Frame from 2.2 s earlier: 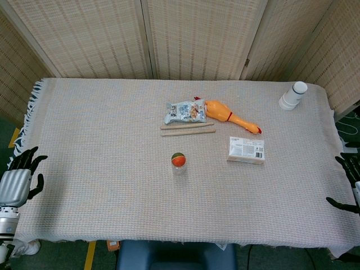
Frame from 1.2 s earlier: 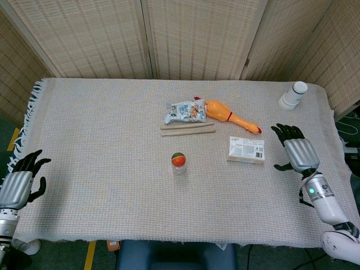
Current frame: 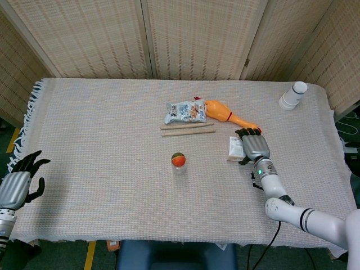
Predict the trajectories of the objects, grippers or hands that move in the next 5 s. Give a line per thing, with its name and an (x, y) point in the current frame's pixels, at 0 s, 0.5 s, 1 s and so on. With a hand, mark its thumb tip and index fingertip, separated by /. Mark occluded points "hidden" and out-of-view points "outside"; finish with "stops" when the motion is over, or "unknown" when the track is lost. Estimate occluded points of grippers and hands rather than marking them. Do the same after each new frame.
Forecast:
pack of facial tissues: (246, 150) (247, 151) (246, 150) (229, 142) (228, 147) (230, 151) (235, 152) (237, 152) stops
right robot hand: (239, 163)/(236, 132) (236, 163)/(231, 137) (236, 159)/(235, 136) (223, 147)/(231, 124) (225, 153)/(232, 130) (229, 158)/(234, 134) (235, 161)/(242, 136) (240, 162)/(247, 131) (244, 162)/(250, 124) (246, 167)/(240, 130) (246, 163)/(238, 128)

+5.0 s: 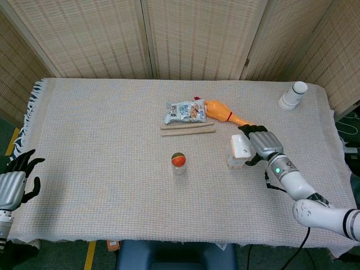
pack of facial tissues: (238, 151) (238, 151) (238, 151) (237, 151) (238, 150) (233, 143) (224, 139) (217, 141) (220, 147) (225, 150) (227, 150)
right robot hand: (246, 163)/(238, 128) (240, 160)/(232, 125) (241, 160)/(233, 126) (240, 160)/(233, 134) (240, 157)/(236, 132) (236, 152)/(234, 126) (230, 148)/(233, 123) (226, 151)/(227, 126) (231, 156)/(231, 132) (237, 160)/(235, 133) (261, 166)/(262, 134)

